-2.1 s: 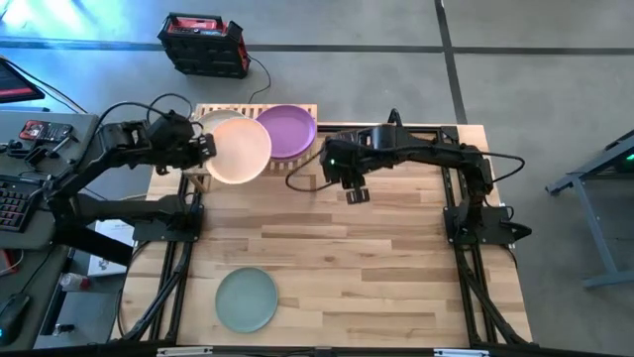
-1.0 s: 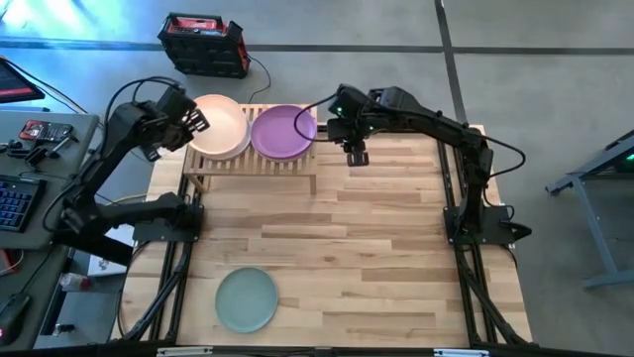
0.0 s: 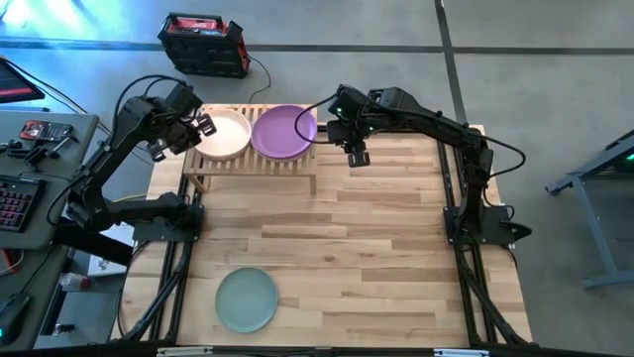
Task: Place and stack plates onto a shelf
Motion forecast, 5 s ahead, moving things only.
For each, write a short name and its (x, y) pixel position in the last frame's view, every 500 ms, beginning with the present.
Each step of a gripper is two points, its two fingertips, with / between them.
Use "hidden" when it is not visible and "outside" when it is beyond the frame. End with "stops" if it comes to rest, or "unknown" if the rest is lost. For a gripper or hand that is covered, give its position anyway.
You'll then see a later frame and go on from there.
robot's left gripper: (192, 146)/(195, 144) (188, 150)/(192, 148) (200, 131)/(203, 129) (209, 145)/(213, 143) (212, 148)/(216, 147) (215, 147)/(219, 145) (220, 145)/(224, 144) (229, 170)/(232, 171) (239, 203)/(241, 205) (242, 231)/(244, 234) (238, 251)/(240, 255)
robot's right gripper: (342, 146)/(340, 135) (342, 146)/(340, 135) (342, 146)/(340, 135) (342, 146)/(340, 135) (342, 146)/(340, 135) (342, 146)/(340, 135) (341, 146)/(341, 136) (340, 165)/(343, 155) (336, 191)/(339, 182) (332, 200)/(334, 190) (331, 200)/(334, 190)

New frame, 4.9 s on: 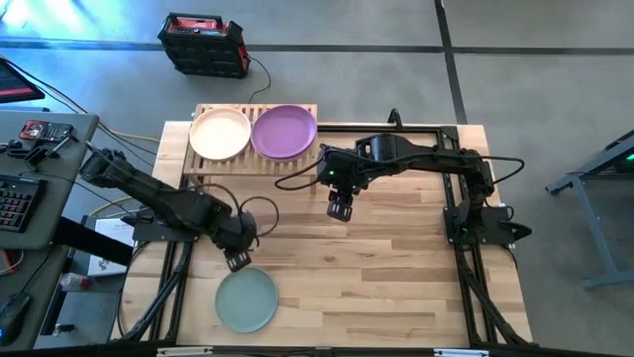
teal plate: (246, 299) (245, 297) (244, 295) (246, 296) (249, 295) (249, 294) (249, 294) (249, 293) (250, 292) (248, 274) (243, 230)
robot's left gripper: (239, 248)/(241, 252) (242, 264)/(243, 268) (241, 269)/(243, 273) (241, 269)/(243, 273) (243, 267)/(244, 269) (246, 265)/(247, 268) (242, 258)/(245, 264) (241, 261)/(243, 267) (240, 263)/(241, 263) (235, 252)/(235, 252) (211, 215)/(212, 215)
robot's right gripper: (331, 200)/(334, 190) (331, 200)/(333, 189) (332, 201)/(334, 191) (332, 201)/(334, 191) (330, 201)/(333, 190) (328, 201)/(330, 190) (328, 201)/(330, 190) (328, 201)/(330, 190) (328, 200)/(330, 190) (328, 195)/(331, 184) (330, 178)/(333, 168)

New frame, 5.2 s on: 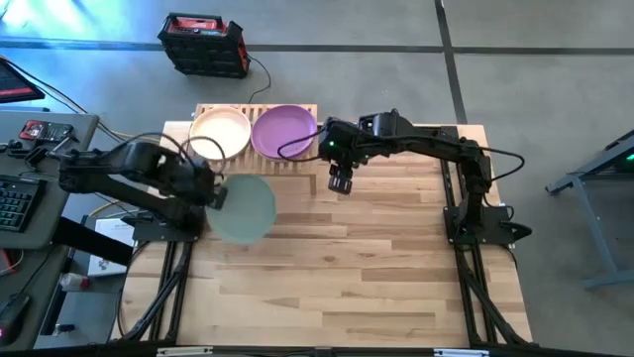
teal plate: (241, 208) (237, 152) (216, 122) (218, 123) (219, 125) (221, 126) (223, 132) stops
robot's left gripper: (212, 202)/(212, 202) (207, 164)/(207, 164) (189, 141)/(189, 141) (190, 139)/(190, 138) (189, 135)/(190, 135) (193, 140)/(194, 140) (194, 147)/(196, 146) (195, 147)/(201, 144) (226, 140)/(231, 138) (231, 144)/(236, 143) (229, 146)/(234, 145)
robot's right gripper: (331, 171)/(333, 161) (333, 159)/(333, 148) (334, 147)/(334, 136) (337, 141)/(337, 131) stops

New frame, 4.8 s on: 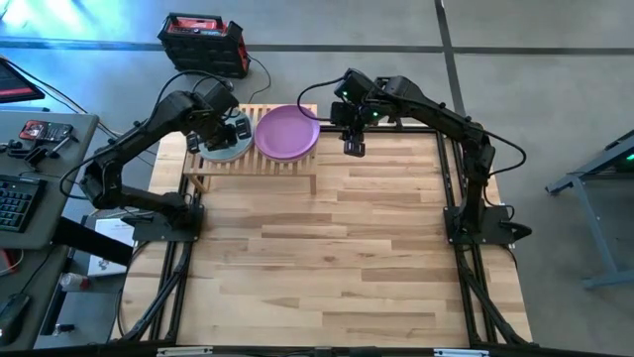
robot's left gripper: (228, 147)/(233, 146) (230, 135)/(234, 134) (239, 135)/(243, 136) (252, 174)/(253, 178) (236, 213)/(233, 218) (236, 218)/(234, 223) (235, 219)/(233, 224) (242, 219)/(241, 224) (247, 219)/(246, 224) stops
robot's right gripper: (340, 138)/(341, 128) (340, 139)/(341, 128) (336, 142)/(340, 134) (323, 162)/(329, 155) (306, 182)/(313, 174) (306, 184)/(313, 177) (306, 184)/(313, 177) (306, 183)/(314, 176) (306, 184)/(313, 177) (328, 159)/(335, 149) (380, 154)/(385, 143)

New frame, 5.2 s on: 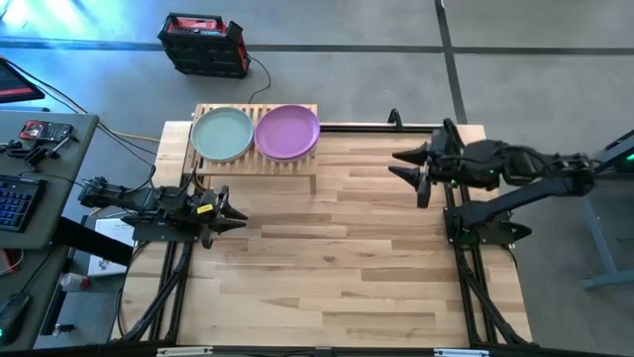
robot's right gripper: (388, 166)/(391, 155) (391, 199)/(392, 189) (404, 200)/(403, 191) (403, 206)/(402, 197) (399, 213)/(398, 204) stops

